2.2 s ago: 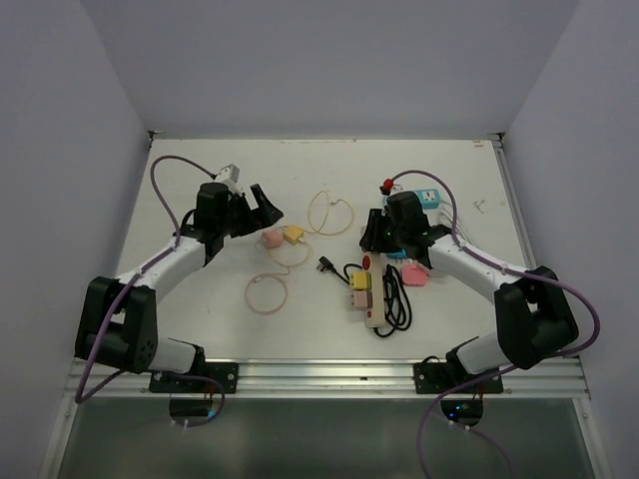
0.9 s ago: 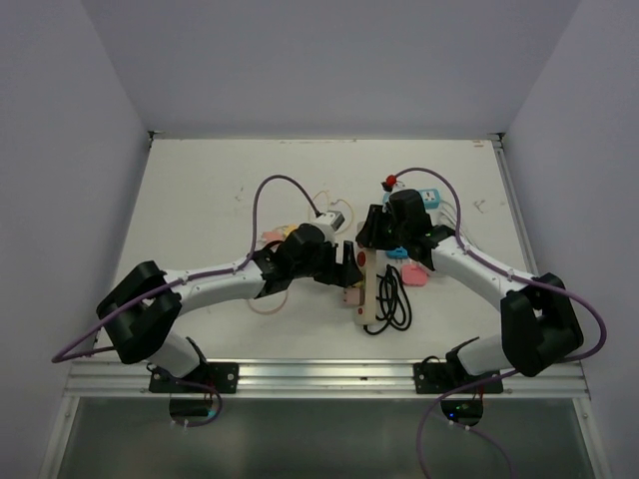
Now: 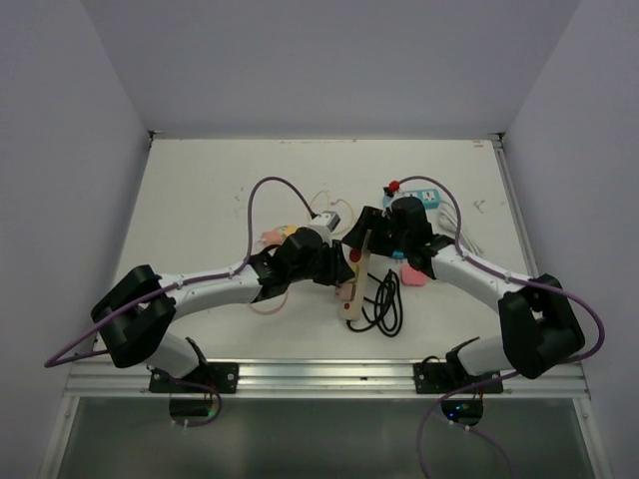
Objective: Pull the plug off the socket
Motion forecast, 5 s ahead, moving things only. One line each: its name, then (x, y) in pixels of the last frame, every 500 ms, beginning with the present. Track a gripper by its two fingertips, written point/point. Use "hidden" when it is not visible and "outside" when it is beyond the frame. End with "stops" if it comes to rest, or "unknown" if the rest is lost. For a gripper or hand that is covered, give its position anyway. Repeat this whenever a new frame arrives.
beige power strip with red sockets: (356, 269) (352, 266) (346, 260) (361, 266) (376, 272) (372, 266) (369, 265) (358, 263) (380, 259) (389, 268) (384, 269)
yellow plug adapter: (348, 271) (345, 269) (338, 263) (349, 267) (361, 272) (361, 269) (357, 269) (346, 270) (321, 246) (290, 238) (284, 247)
dusty pink plug adapter: (344, 290) (341, 289) (335, 283) (348, 286) (362, 290) (360, 288) (356, 288) (344, 288) (365, 282) (375, 289) (371, 290)
robot's left gripper: (346, 272)/(353, 273) (343, 268)/(351, 270) (333, 262)/(341, 264) (305, 249)/(310, 249) (303, 248)/(321, 250) (341, 261)/(362, 264) (357, 266)/(365, 268) (346, 266)/(353, 268) (318, 243)/(324, 244) (288, 235)/(294, 234) (286, 233)/(297, 231)
robot's right gripper: (343, 240)/(361, 244) (347, 249)/(355, 251) (341, 243)/(349, 243) (352, 251)/(362, 252) (365, 257)/(375, 257) (361, 248)/(370, 249) (359, 247)/(368, 248) (351, 245)/(361, 245) (371, 237)/(381, 238) (380, 248)/(390, 248) (369, 251)/(378, 250)

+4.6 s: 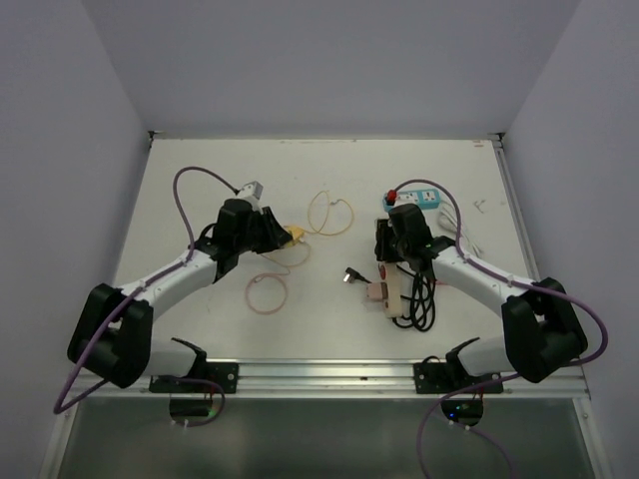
beige power strip with red sockets: (389, 270) (383, 269) (376, 267) (371, 264) (369, 261) (366, 258) (365, 258) (363, 256) (353, 252) (382, 259) (381, 264)
yellow plug adapter: (284, 237) (284, 249) (284, 261) (285, 266) hidden hidden hidden hidden hidden hidden hidden
dusty pink plug adapter: (376, 291) (370, 290) (363, 289) (357, 286) (353, 283) (349, 281) (348, 281) (345, 280) (332, 276) (300, 252) (298, 266)
robot's left gripper: (284, 238)/(290, 237) (281, 232)/(298, 228) (282, 216)/(307, 216) (329, 272)/(352, 280) (349, 281)/(366, 289) (354, 281)/(360, 283) (352, 280)/(358, 283) (350, 277)/(356, 279) (338, 273)/(344, 274) (301, 255)/(307, 256) (299, 271)/(306, 271)
robot's right gripper: (377, 250)/(387, 249) (367, 251)/(377, 250) (363, 250)/(373, 250) (361, 245)/(371, 246) (360, 241)/(369, 242) (357, 238)/(368, 240) (350, 257)/(367, 261) (351, 258)/(359, 260) (343, 252)/(352, 252) (374, 263)/(384, 263) (370, 266)/(380, 266)

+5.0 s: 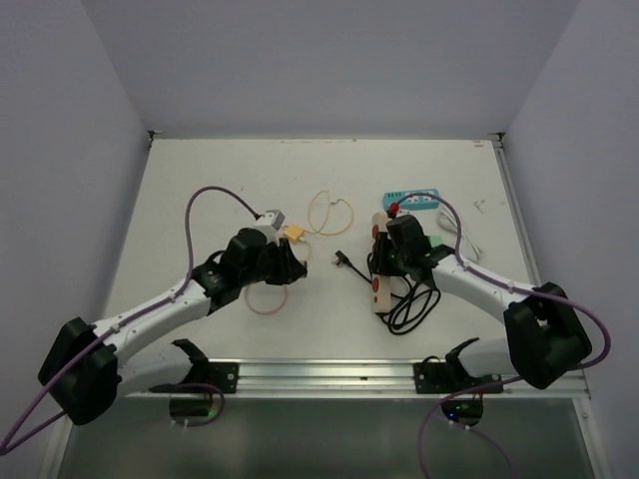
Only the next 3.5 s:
beige power strip with red sockets: (381, 263) (373, 266) (368, 270) (369, 272) (372, 272) stops
dusty pink plug adapter: (298, 266) (309, 261) (312, 265) stops
robot's left gripper: (298, 269)/(305, 270) (314, 259)/(321, 259) (299, 256)/(321, 255) (282, 222)/(313, 223) (235, 193)/(272, 195) (138, 205)/(179, 200) (85, 237)/(127, 224) (111, 240)/(153, 226)
robot's right gripper: (371, 266)/(381, 266) (362, 270)/(371, 270) (356, 273)/(365, 274) (351, 276)/(369, 279) (355, 253)/(385, 253) (420, 231)/(459, 231) (522, 267)/(564, 277) (529, 277)/(571, 289)

